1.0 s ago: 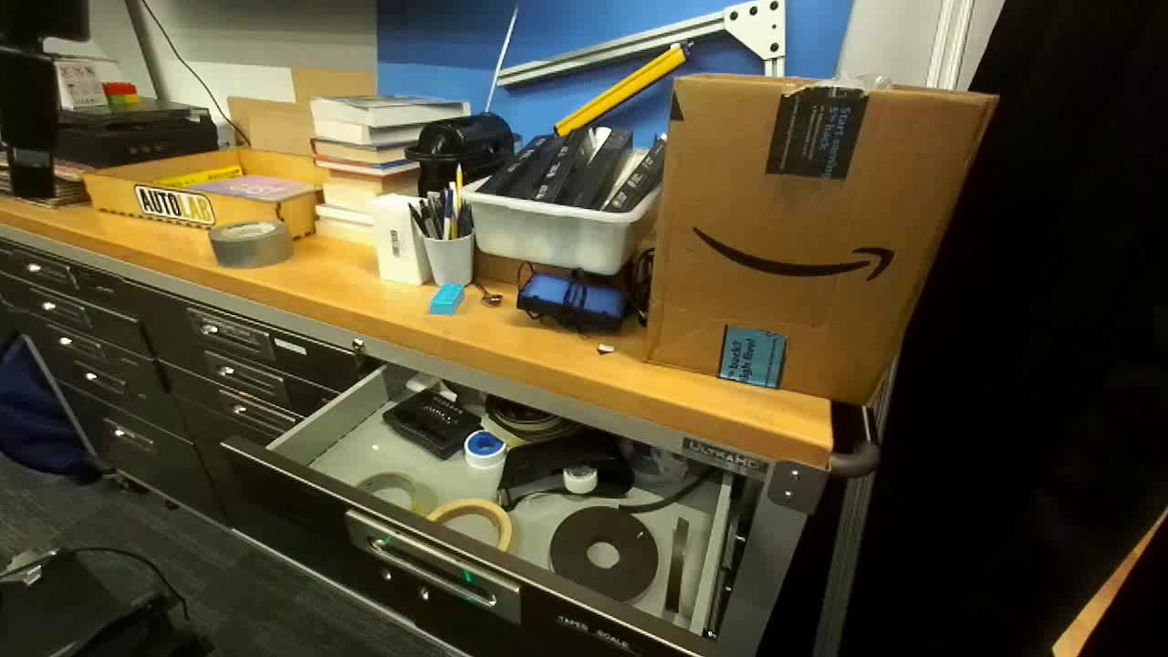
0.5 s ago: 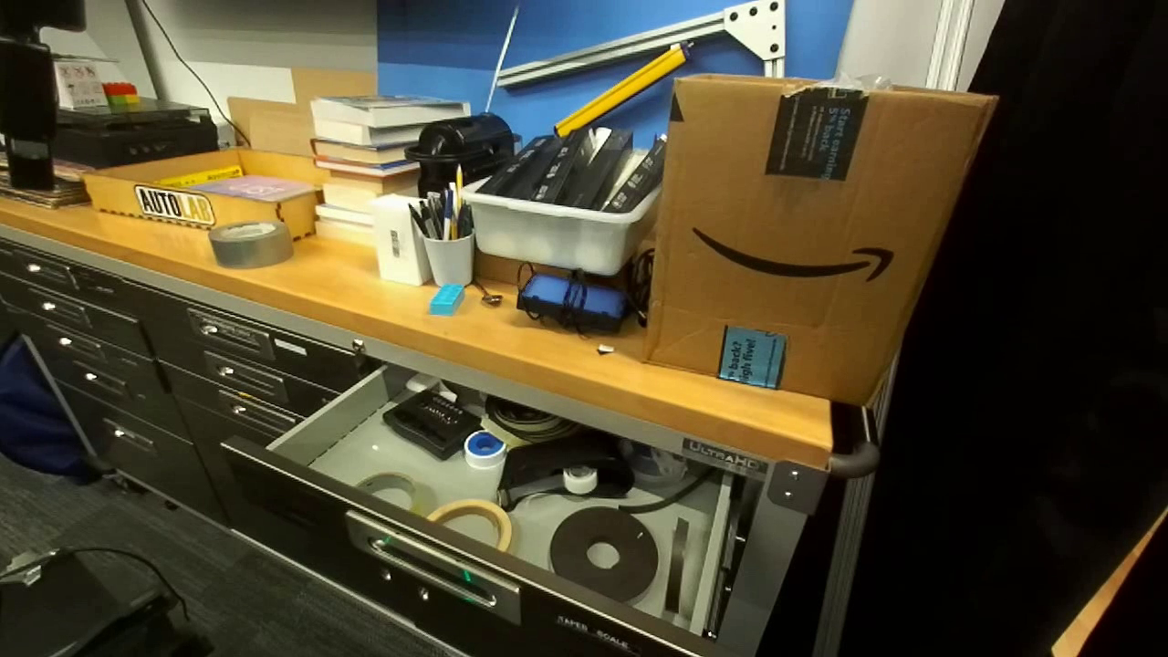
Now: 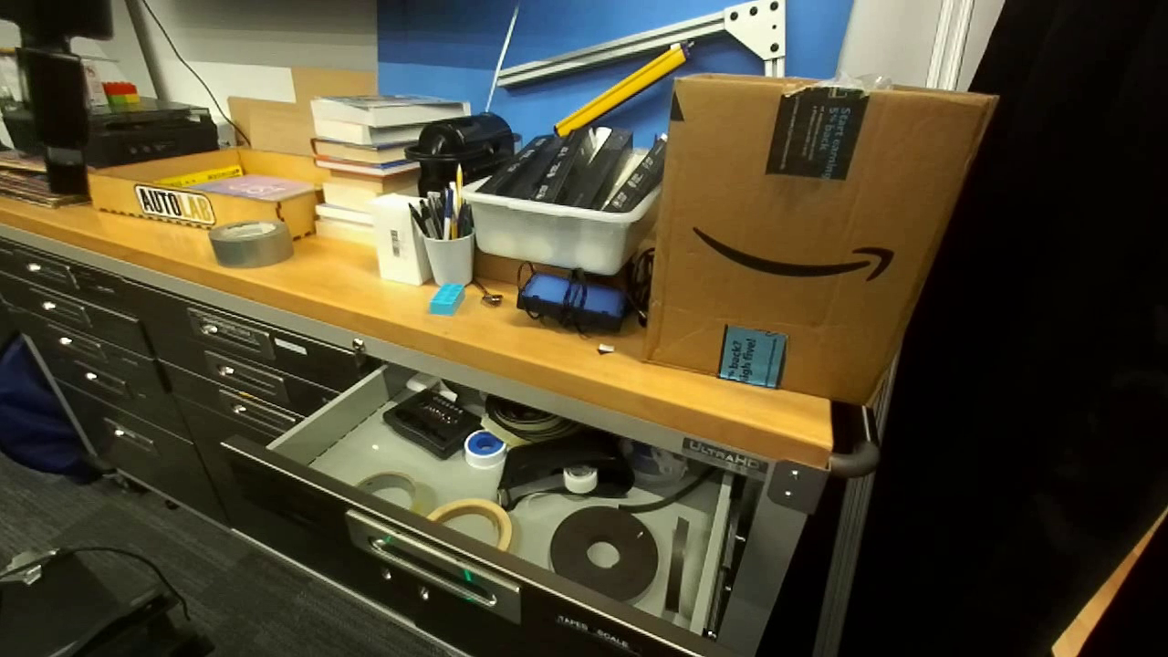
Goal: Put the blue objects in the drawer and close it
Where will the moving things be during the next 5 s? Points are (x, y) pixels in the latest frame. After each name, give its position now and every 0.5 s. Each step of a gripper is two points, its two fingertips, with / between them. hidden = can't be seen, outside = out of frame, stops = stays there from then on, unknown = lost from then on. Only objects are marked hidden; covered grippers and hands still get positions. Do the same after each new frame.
blue toy brick: (447, 297) (447, 297) (447, 297) (447, 297) (447, 297) (448, 298) (468, 300) stops
gripper: (78, 192)/(71, 166) (262, 217)/(245, 191) (348, 264)/(335, 239) (403, 289)/(395, 261) (427, 308)/(423, 279) (432, 321)/(433, 291) (447, 313)/(450, 297) (449, 323)/(449, 322) (429, 326)/(439, 305) (435, 306)/(466, 271) (449, 327)/(481, 292)

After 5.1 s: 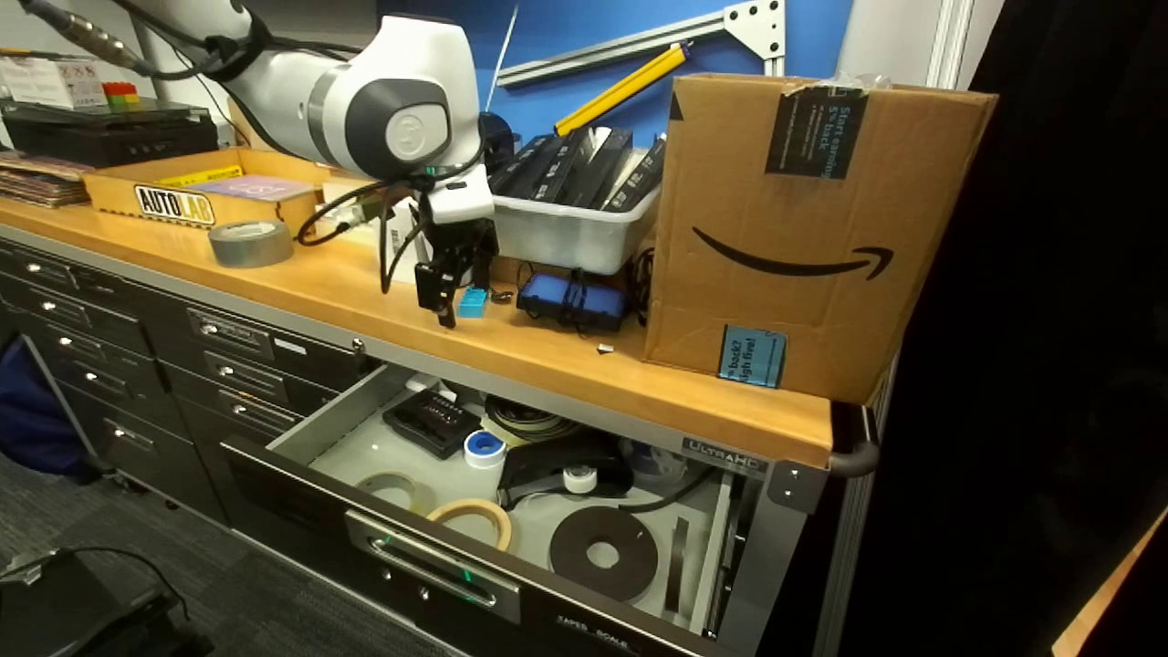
blue toy brick: (473, 301) (458, 313) (444, 325) (429, 354) (413, 393) (407, 409) (407, 409) (407, 409) hidden hidden hidden
black drawer with metal handle: (500, 509) (500, 509) (500, 509) (500, 509) (500, 509) (500, 509) (500, 509) (506, 505) (532, 483) (543, 455) (549, 440)
gripper: (450, 326)/(482, 292) (464, 313)/(484, 292) (450, 319)/(463, 307) (398, 359)/(413, 348) (370, 416)/(385, 405) (280, 468)/(320, 431) (200, 572)/(244, 510) (180, 612)/(238, 565) (305, 530)/(359, 494) (365, 510)/(411, 480) (407, 501)/(454, 466)

